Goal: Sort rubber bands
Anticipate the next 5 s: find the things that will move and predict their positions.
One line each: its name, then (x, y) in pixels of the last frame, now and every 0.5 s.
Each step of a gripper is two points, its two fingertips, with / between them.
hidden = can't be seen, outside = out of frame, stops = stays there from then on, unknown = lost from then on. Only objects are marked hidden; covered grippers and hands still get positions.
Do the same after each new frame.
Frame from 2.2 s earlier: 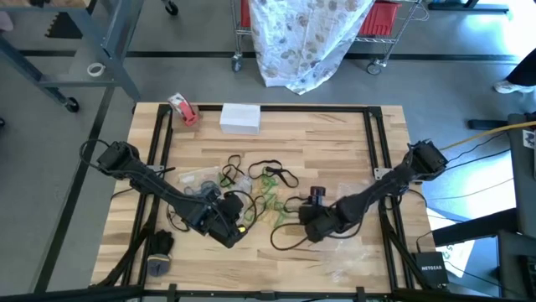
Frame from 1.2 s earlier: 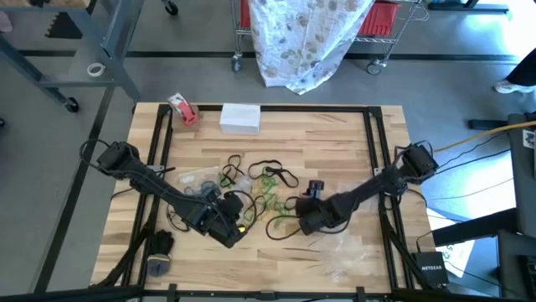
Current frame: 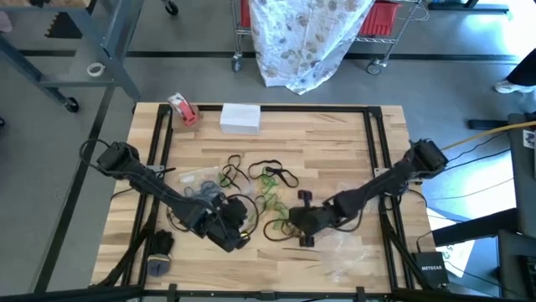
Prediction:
clear plastic bag for black bands: (247, 207) (271, 206) (276, 206) (279, 206) (270, 206) (268, 213) (267, 208) (266, 204) (262, 198) (250, 208) (240, 209)
black rubber band: (288, 228) (266, 246) (266, 245) (262, 244) (265, 233) (267, 223) hidden hidden (259, 207) (245, 214) (238, 226)
robot's left gripper: (246, 217)/(246, 217) (264, 220)/(264, 220) (270, 220)/(270, 220) (271, 223)/(271, 223) (265, 226)/(265, 226) (264, 231)/(264, 231) (268, 219)/(268, 219) (268, 216)/(268, 216) (259, 213)/(259, 213) (241, 211)/(241, 211) (228, 188)/(229, 188)
robot's right gripper: (290, 222)/(290, 221) (264, 236)/(264, 235) (262, 241)/(261, 241) (260, 236)/(260, 235) (266, 223)/(265, 223) (267, 212)/(267, 212) (267, 203)/(267, 202) (262, 203)/(263, 201) (271, 212)/(273, 201) (286, 196)/(289, 186) (278, 203)/(281, 193)

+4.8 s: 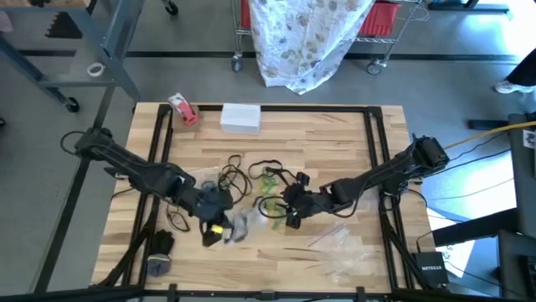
clear plastic bag for black bands: (243, 223) (234, 189) (235, 185) (237, 189) (241, 194) (248, 199) (255, 204) (267, 213) (272, 219) (273, 218) (276, 215)
black rubber band: (238, 226) hidden hidden (243, 194) (246, 197) (251, 202) (256, 208) (265, 217) hidden hidden hidden
black rubber band: (283, 177) (283, 177) (283, 177) (282, 176) (280, 183) (276, 194) (273, 205) (258, 236) (252, 250) (256, 251) (249, 250)
robot's left gripper: (232, 224)/(232, 224) (234, 202)/(234, 202) (229, 195)/(229, 195) (228, 198)/(228, 198) (229, 197)/(229, 197) (231, 202)/(231, 202) (244, 215)/(244, 215) (259, 219)/(259, 219) (266, 221)/(266, 222) stops
robot's right gripper: (278, 203)/(280, 193) (279, 203)/(281, 193) (284, 189)/(287, 180) (284, 178)/(291, 166) (282, 184)/(287, 171) (292, 178)/(292, 177) (299, 200)/(299, 200) (267, 241)/(267, 241) (253, 247)/(253, 247) (251, 242)/(251, 242) (251, 235)/(251, 235)

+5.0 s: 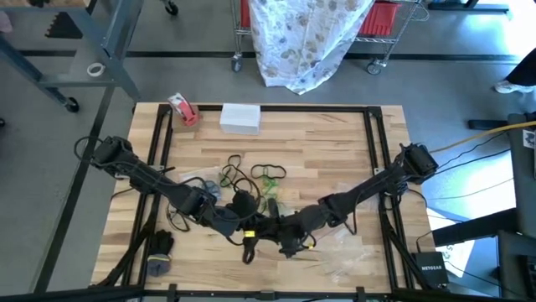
clear plastic bag for black bands: (276, 215) (272, 207) (265, 202) (261, 188) (259, 185) (260, 192) (262, 202) (262, 207) stops
black rubber band: hidden (270, 207) (265, 200) (261, 181) (259, 178) (260, 187) (261, 199) (261, 206) stops
black rubber band: (249, 250) (256, 239) (261, 226) (263, 206) (257, 201) (257, 201) (258, 203) (258, 205) (258, 208) stops
robot's left gripper: (269, 221)/(269, 221) (266, 223)/(266, 223) (260, 219)/(260, 220) (258, 205)/(258, 205) (257, 200)/(257, 200) (248, 206)/(248, 206) (257, 212)/(257, 212) (261, 215)/(261, 215) (255, 212)/(255, 212) (253, 207)/(253, 207) (255, 207)/(255, 207)
robot's right gripper: (251, 235)/(251, 235) (258, 225)/(258, 224) (258, 211)/(258, 211) (264, 189)/(264, 189) (259, 194)/(261, 191) (262, 225)/(262, 212) (258, 229)/(254, 219) (257, 222)/(253, 214) (261, 217)/(261, 217) (262, 228)/(262, 228) (256, 226)/(256, 225)

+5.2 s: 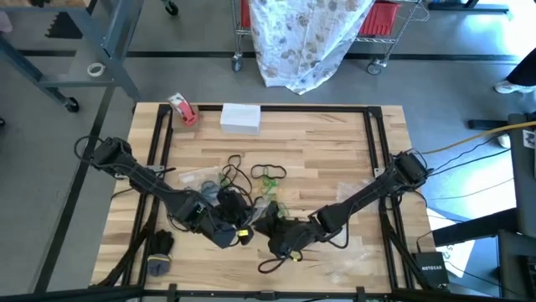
clear plastic bag for black bands: (262, 209) (261, 204) (256, 201) (248, 202) (244, 203) (243, 205) (242, 205) (240, 203) (240, 202) (237, 200) (234, 200)
black rubber band: (261, 207) (260, 202) (260, 198) hidden hidden hidden hidden hidden (237, 203) stops
black rubber band: (259, 211) (259, 204) (259, 200) hidden hidden hidden hidden hidden (237, 206) (235, 204) (234, 204)
robot's left gripper: (256, 209)/(256, 209) (257, 212)/(257, 212) (254, 209)/(254, 209) (247, 199)/(248, 199) (228, 189)/(228, 190) (240, 206)/(240, 206) (241, 205)/(241, 206) (234, 200)/(234, 200) (234, 200)/(234, 200) (232, 200)/(232, 200) (229, 199)/(229, 199)
robot's right gripper: (254, 226)/(252, 222) (254, 220)/(251, 215) (256, 221)/(256, 221) (259, 226)/(259, 226) (239, 199)/(239, 199) (256, 216)/(256, 216) (254, 221)/(254, 221) (255, 220)/(254, 209) (261, 223)/(258, 210) (263, 226)/(260, 212) (258, 221)/(255, 208)

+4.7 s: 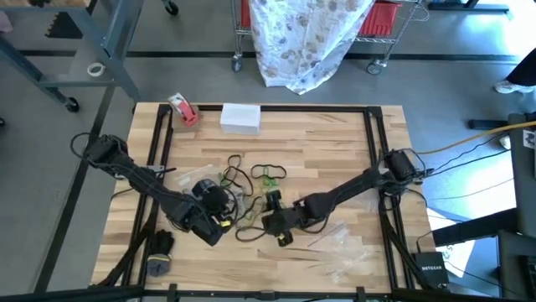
black rubber band: (250, 213) (249, 214) (247, 216) (248, 217) (249, 212) (255, 224) (261, 231) (267, 238) stops
robot's right gripper: (266, 225)/(263, 212) (257, 215)/(254, 202) (253, 213)/(250, 201) (254, 212)/(252, 206) (255, 204)/(255, 203) (267, 217)/(267, 216) (276, 235)/(276, 233) (277, 239)/(275, 227) (277, 241)/(274, 229) (274, 236)/(273, 225) (274, 231)/(274, 230)

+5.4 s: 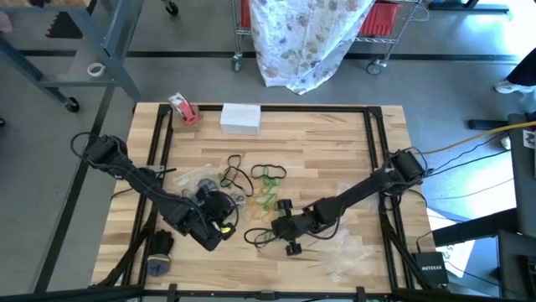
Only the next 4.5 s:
clear plastic bag for black bands: (234, 200) (234, 200) (234, 200) (239, 205) (245, 211) (252, 216) (258, 214) (263, 208) (262, 207) (257, 208)
black rubber band: (265, 238) (263, 214) hidden hidden hidden (248, 212) (243, 218) hidden hidden hidden
robot's left gripper: (233, 206)/(233, 206) (233, 206)/(233, 206) (233, 206)/(233, 206) (238, 209)/(238, 209) (243, 211)/(243, 212) (245, 212)/(245, 212) (249, 206)/(249, 206) (251, 204)/(251, 204) (251, 209)/(251, 209) (250, 208)/(250, 208)
robot's right gripper: (274, 230)/(274, 230) (270, 213)/(270, 213) (277, 210)/(277, 210) (255, 218)/(255, 218) (249, 206)/(249, 206) (253, 198)/(253, 198) (252, 215)/(252, 215) (249, 227)/(249, 227) (246, 216)/(246, 215) (248, 219)/(248, 210)

